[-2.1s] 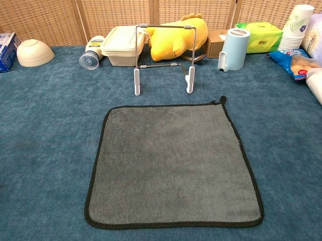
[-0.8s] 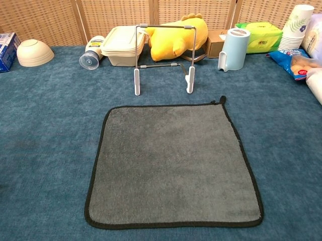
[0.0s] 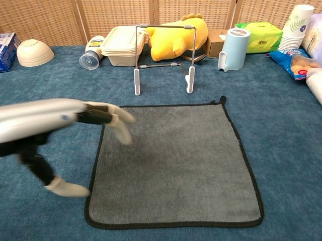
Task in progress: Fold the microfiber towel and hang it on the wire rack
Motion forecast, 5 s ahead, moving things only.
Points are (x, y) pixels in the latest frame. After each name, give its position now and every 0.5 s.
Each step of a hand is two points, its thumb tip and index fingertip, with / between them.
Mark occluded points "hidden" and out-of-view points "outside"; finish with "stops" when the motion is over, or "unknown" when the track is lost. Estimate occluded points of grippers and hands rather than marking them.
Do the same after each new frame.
left robot hand: (88, 193)/(128, 143) (134, 206)/(176, 156) (155, 225)/(196, 175) (167, 227)/(207, 177) (174, 226)/(213, 177) (180, 224)/(218, 174) (184, 224)/(221, 174) (186, 228)/(222, 178) (183, 216)/(217, 167) (178, 207)/(209, 162) (176, 204)/(201, 166)

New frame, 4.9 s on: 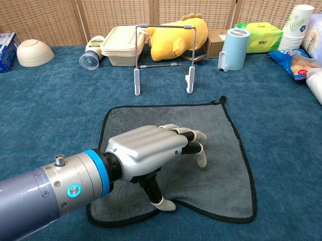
gray and blue microfiber towel: (172, 162) (172, 161) (172, 160) (169, 152) (168, 136) (171, 130) (171, 130) stops
left robot hand: (175, 207)/(203, 166) (179, 191)/(194, 167) (181, 186)/(180, 176) (176, 153)/(172, 146) (170, 124)/(166, 118) (178, 113)/(174, 108) (178, 116)/(175, 111) (177, 111)/(174, 106) (177, 116)/(174, 111) (177, 110)/(189, 73) (169, 104)/(183, 63)

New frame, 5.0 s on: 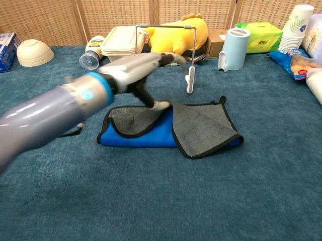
left robot hand: (169, 104)/(183, 63) (157, 105)/(174, 70) (122, 120)/(139, 93) (102, 132)/(118, 108) (115, 131)/(127, 111) (128, 130)/(136, 115) (130, 123)/(125, 115) (126, 110)/(121, 104) (125, 104)/(125, 95) (116, 108)/(119, 95) (112, 105)/(117, 88)

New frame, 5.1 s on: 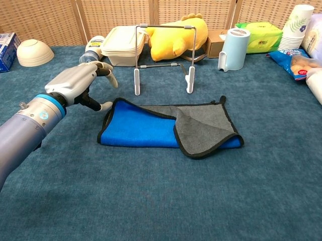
left robot hand: (112, 104)/(116, 87) (96, 100)/(105, 74) (27, 96)/(41, 62) outside outside outside outside outside outside outside outside
right robot hand: outside outside outside (287, 129)/(257, 69) (249, 146)/(215, 88) (231, 156)/(196, 103) (222, 156)/(187, 106) (208, 151)/(174, 104) (192, 142)/(172, 118) (193, 131)/(182, 123) (198, 129)/(193, 127)

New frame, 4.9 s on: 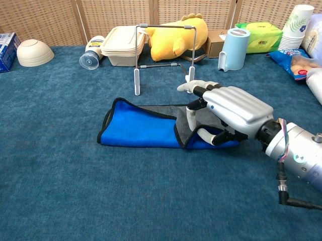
right robot hand: (198, 131)/(193, 129) (197, 123)/(192, 121) (200, 108)/(196, 106) (204, 107)/(200, 104) (207, 103)/(197, 94) (210, 101)/(197, 80) (213, 106)/(199, 85) (215, 105)/(202, 81) (217, 101)/(203, 75) (220, 117)/(204, 86) (221, 134)/(201, 100)

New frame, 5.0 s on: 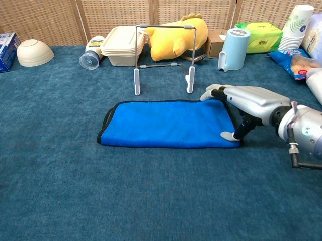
left robot hand: outside outside outside outside (10, 113)/(27, 79) (58, 119)/(85, 88) (87, 123)/(118, 95) (99, 125)/(128, 100) (106, 124)/(134, 100) (112, 124)/(140, 99) (124, 123)/(142, 110)
right robot hand: (221, 134)/(201, 100) (228, 133)/(207, 95) (240, 110)/(221, 65) (283, 87)/(270, 36) (310, 87)/(300, 34) outside outside outside outside outside outside

